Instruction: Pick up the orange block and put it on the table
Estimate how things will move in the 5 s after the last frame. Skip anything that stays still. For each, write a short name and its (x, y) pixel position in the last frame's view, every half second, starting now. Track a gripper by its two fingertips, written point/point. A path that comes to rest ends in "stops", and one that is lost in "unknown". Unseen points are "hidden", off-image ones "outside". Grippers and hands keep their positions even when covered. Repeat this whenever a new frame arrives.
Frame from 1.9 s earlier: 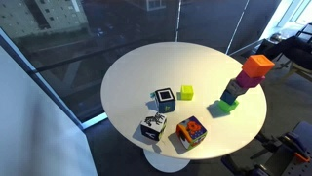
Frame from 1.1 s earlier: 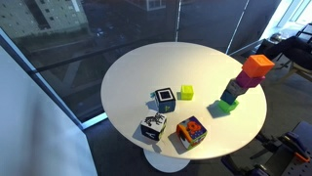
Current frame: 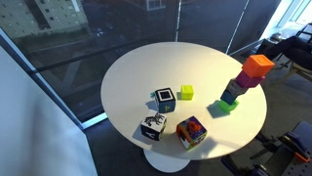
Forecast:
gripper: outside outside/(299, 32) (302, 30)/(282, 41) (291, 41)/(271, 49) (289, 47)/(268, 55) (288, 49)/(267, 56) (285, 50)/(265, 57) (276, 52)/(256, 58) (271, 57)/(252, 64) (265, 64)/(252, 69) (263, 64)/(253, 68)

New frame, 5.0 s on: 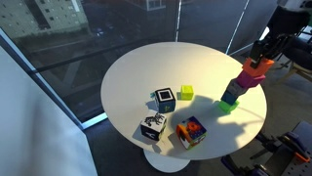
orange block: (258, 66) (258, 63) (261, 56) (266, 52) (274, 51) (278, 54) (279, 60) (272, 67) (268, 74) (263, 82) (259, 89)
gripper: (263, 64)/(253, 68) (262, 62)/(253, 65) (264, 55)/(255, 58) (271, 52)/(261, 54) (280, 50)/(269, 51) (284, 54)/(273, 55) (285, 60)/(274, 62) (278, 66)/(268, 68) (272, 74)/(263, 75) (265, 81)/(256, 83) (262, 89)/(254, 90)

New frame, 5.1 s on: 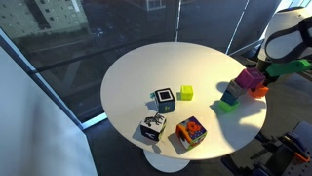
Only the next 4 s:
gripper: (263, 89)/(253, 91) (266, 86)/(248, 89) (271, 76)/(251, 80) (274, 64)/(252, 69) (276, 54)/(254, 60) (282, 57)/(260, 64) (294, 56)/(274, 66) (298, 45)/(281, 56) (292, 40)/(275, 51)

